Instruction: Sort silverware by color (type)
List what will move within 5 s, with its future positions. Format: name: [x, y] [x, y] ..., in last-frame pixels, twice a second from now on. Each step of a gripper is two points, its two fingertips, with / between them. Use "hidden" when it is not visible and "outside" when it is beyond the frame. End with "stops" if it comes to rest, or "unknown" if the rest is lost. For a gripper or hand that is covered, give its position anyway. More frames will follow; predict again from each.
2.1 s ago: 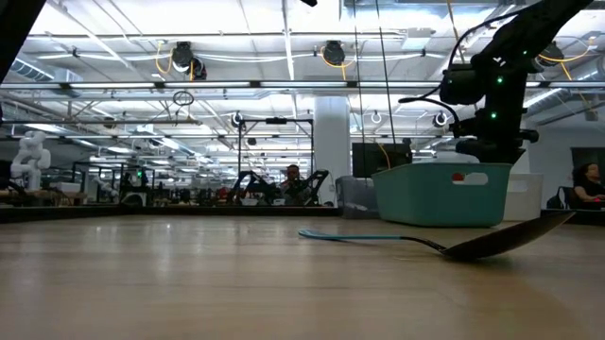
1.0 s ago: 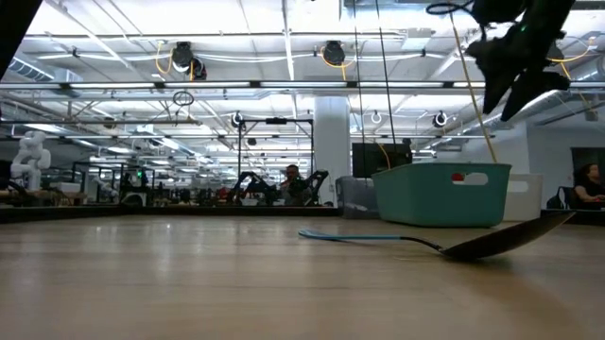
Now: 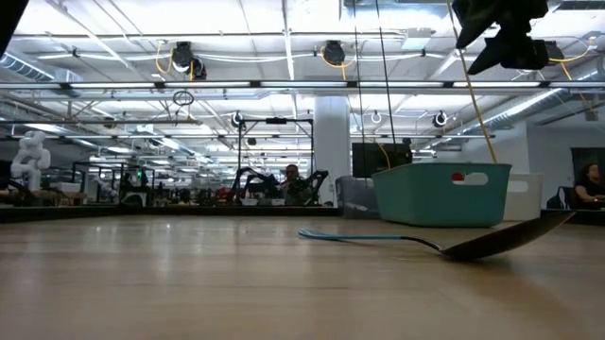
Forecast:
metal spoon with blue handle: [448, 242] [448, 242] [448, 242] [448, 242] [448, 242] [448, 242] [435, 240] [403, 237] [394, 174] [428, 78] [462, 24]
robot's left gripper: outside outside [388, 108]/[363, 94] [424, 190]/[409, 193] [423, 209]/[397, 215] [412, 241]/[395, 248] [407, 256]/[399, 260] [405, 245]/[404, 245] [389, 181]/[389, 181] [427, 74]/[427, 73] [458, 12]/[459, 12]
robot's right gripper: [458, 47]/[470, 71] [502, 18]/[500, 49] [566, 7]/[546, 42] [577, 11]/[554, 45] [580, 17]/[554, 48] [573, 19]/[549, 49] [572, 18]/[548, 48] [555, 26]/[537, 53] [556, 36]/[545, 61] [518, 4]/[517, 28] outside/[509, 15]

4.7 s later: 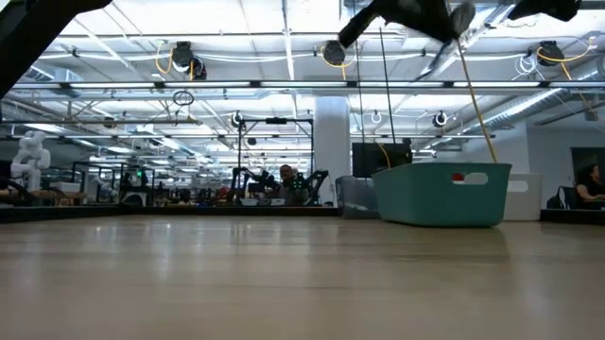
metal spoon with blue handle: [448, 42] [470, 15] [478, 4] [467, 5] [469, 2] hidden hidden [463, 3] [439, 10] [428, 57] [424, 117]
robot's left gripper: [445, 42]/[446, 42] outside outside outside outside outside outside outside outside outside outside
robot's right gripper: outside/[511, 17] outside/[508, 14] outside/[494, 6] outside/[478, 16] [475, 7]/[474, 13] [485, 8]/[485, 8] outside outside [498, 2]/[498, 2] [485, 43]/[485, 43] [475, 108]/[475, 108]

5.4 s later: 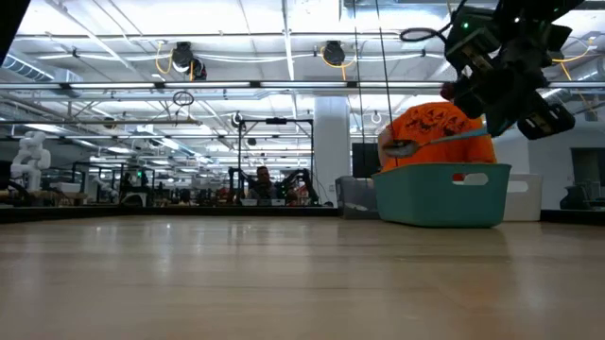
metal spoon with blue handle: [436, 142] [448, 167] [442, 179] [443, 180] [444, 181] [444, 182] [441, 184] [434, 198] hidden hidden hidden
robot's right gripper: [490, 128]/[490, 129] [488, 155]/[490, 156] [482, 161]/[483, 162] [479, 162]/[481, 163] [471, 158]/[484, 166] [471, 150]/[474, 152] [465, 149]/[466, 149] [457, 159]/[466, 165] [446, 144]/[454, 151] [435, 54]/[436, 56] [447, 40]/[447, 40]

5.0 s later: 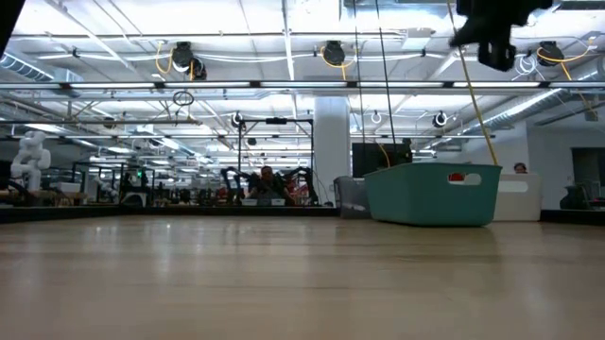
robot's right gripper: [447, 40]/[447, 40] [472, 131]/[472, 131] [487, 151]/[487, 151] [496, 160]/[496, 160] [480, 168]/[480, 168] [492, 168]/[492, 168] [434, 64]/[434, 64] outside outside outside outside

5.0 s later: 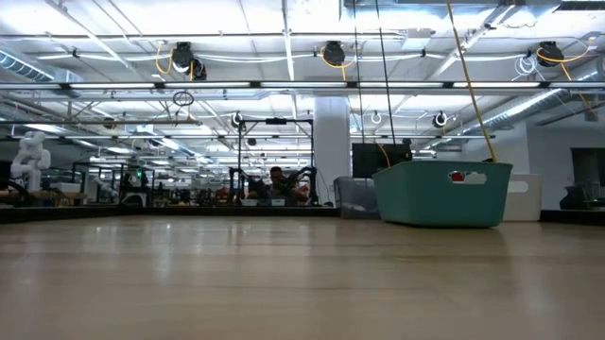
robot's left gripper: outside outside [165, 35]/[165, 35] [145, 43]/[145, 43] [131, 74]/[131, 74] [142, 60]/[142, 60] [148, 55]/[148, 55] [146, 69]/[146, 69] [142, 72]/[142, 72] [143, 81]/[142, 81] [144, 83]/[144, 83]
robot's right gripper: outside outside [462, 7]/[462, 7] [458, 42]/[458, 42] [465, 76]/[465, 76] [466, 81]/[466, 81] [467, 84]/[467, 84] [470, 95]/[469, 95] [472, 104]/[472, 104] [472, 106]/[472, 106] [475, 101]/[475, 101]

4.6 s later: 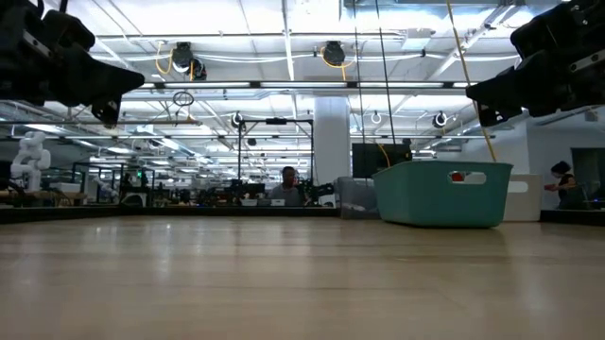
robot's right gripper: [472, 106]/[472, 106] [477, 98]/[477, 98] [490, 86]/[490, 86] stops

